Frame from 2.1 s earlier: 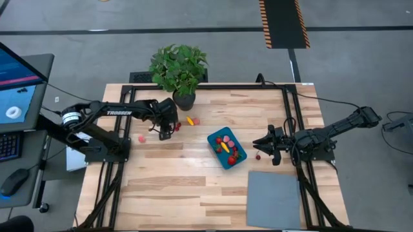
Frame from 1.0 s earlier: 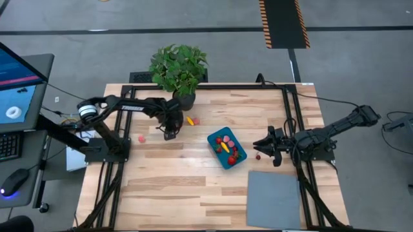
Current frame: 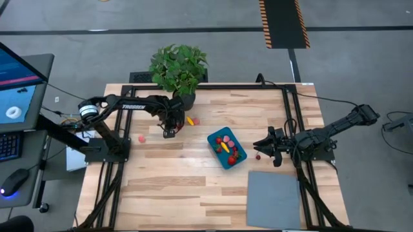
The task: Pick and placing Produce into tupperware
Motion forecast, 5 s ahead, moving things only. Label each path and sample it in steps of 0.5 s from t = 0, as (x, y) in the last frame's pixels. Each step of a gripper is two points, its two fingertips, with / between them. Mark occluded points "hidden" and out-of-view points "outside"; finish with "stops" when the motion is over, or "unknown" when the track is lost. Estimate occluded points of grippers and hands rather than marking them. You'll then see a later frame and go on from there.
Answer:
dark red cherry: (177, 129) (177, 129) (177, 129) hidden hidden hidden (191, 139) (187, 137) (182, 137) (177, 131) (180, 122)
robot's left gripper: (175, 125)/(174, 127) (175, 123)/(175, 128) (174, 126)/(174, 127) (170, 131)/(170, 131) (180, 138)/(180, 138) (205, 147)/(205, 147) (189, 145)/(189, 145) (186, 143)/(186, 143) (184, 141)/(184, 141) (180, 135)/(180, 135) (180, 132)/(180, 132)
robot's right gripper: (254, 148)/(253, 144) (254, 148)/(253, 144) (254, 148)/(253, 144) (254, 148)/(253, 144) (254, 148)/(253, 144) (256, 144)/(255, 139) (255, 132)/(256, 128) (254, 120)/(255, 116) (256, 113)/(258, 110) (256, 117)/(257, 114) (256, 117)/(257, 114)

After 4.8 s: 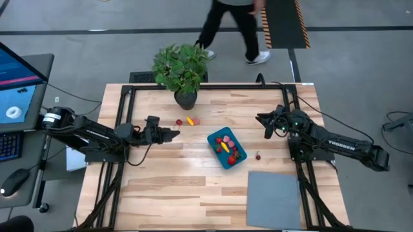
dark red cherry: (179, 122) (182, 122) (184, 121) (184, 120) (195, 125) (212, 135) hidden hidden hidden hidden hidden
robot's left gripper: (180, 132)/(180, 132) (182, 135)/(182, 135) (182, 116)/(182, 116) (182, 117)/(182, 117) (190, 134)/(190, 134) (210, 141)/(210, 142) (214, 139)/(214, 139) (218, 145)/(218, 145) (218, 144)/(218, 144) (223, 140)/(223, 145) (205, 129)/(204, 134)

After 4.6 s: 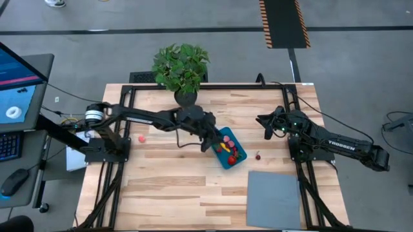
robot's left gripper: (223, 136)/(223, 141) (197, 129)/(196, 135) (171, 134)/(171, 139) (164, 138)/(163, 142) (166, 139)/(165, 144) (161, 133)/(160, 138) stops
robot's right gripper: (256, 119)/(258, 116) (256, 119)/(258, 116) (256, 118)/(257, 116) (256, 118)/(257, 116) (253, 127)/(254, 124) (251, 124)/(251, 119) (250, 146)/(251, 142) (262, 160)/(262, 154) (258, 159)/(259, 152) (258, 160)/(259, 153) (255, 158)/(257, 152)

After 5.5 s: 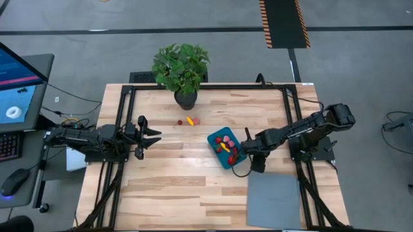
dark red cherry: hidden hidden hidden hidden hidden hidden hidden (256, 124) (255, 117) (247, 112) (242, 108)
robot's left gripper: (162, 134)/(161, 138) (162, 134)/(162, 138) (162, 134)/(161, 138) (162, 134)/(162, 139) (162, 135)/(161, 139) (162, 135)/(161, 139) (160, 130)/(160, 134) (159, 122)/(160, 125) (161, 124)/(161, 128) (159, 121)/(160, 123) (159, 121)/(160, 123)
robot's right gripper: (257, 159)/(258, 154) (259, 161)/(260, 159) (260, 161)/(260, 159) (263, 165)/(265, 155) (264, 165)/(265, 158) (260, 161)/(261, 158) (249, 142)/(249, 140) (255, 126)/(255, 124) (255, 117)/(255, 115) (246, 109)/(246, 108) (240, 109)/(239, 108)

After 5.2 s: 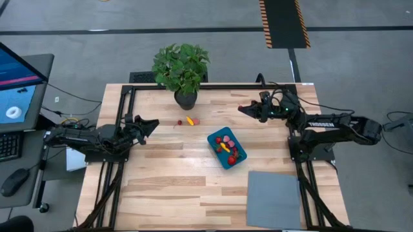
dark red cherry: (241, 108) (239, 110) (238, 122) (236, 124) (235, 124) (235, 132) (234, 140) (227, 148) stops
robot's right gripper: (239, 109)/(238, 108) (238, 111)/(237, 111) (237, 124)/(236, 121) (233, 126)/(233, 123) (233, 124)/(233, 121) (233, 124)/(234, 120) (232, 144)/(232, 138) (229, 143)/(229, 138) (232, 128)/(230, 123) (238, 116)/(237, 111) (252, 122)/(251, 117)

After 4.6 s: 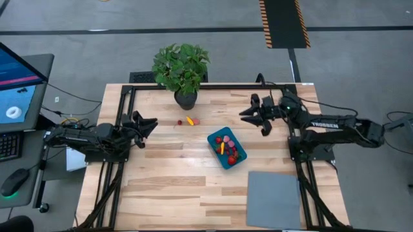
dark red cherry: (179, 122) (179, 122) (179, 122) (179, 122) (179, 122) (179, 122) (179, 122) hidden hidden hidden (203, 134)
robot's left gripper: (158, 120)/(158, 123) (158, 120)/(159, 124) (161, 126)/(162, 129) (162, 125)/(163, 127) (168, 119)/(171, 121) (176, 122)/(179, 124) (171, 124)/(174, 127) (173, 125)/(176, 127) (176, 127)/(176, 127) (188, 134)/(188, 134) (201, 136)/(201, 137)
robot's right gripper: (241, 118)/(239, 113) (252, 122)/(252, 117) (248, 127)/(248, 123) (247, 132)/(247, 128) (247, 131)/(247, 127) (247, 132)/(247, 128) (247, 140)/(246, 135) (247, 139)/(246, 135) (247, 139)/(246, 135) (247, 139)/(246, 134) (253, 130)/(252, 125)

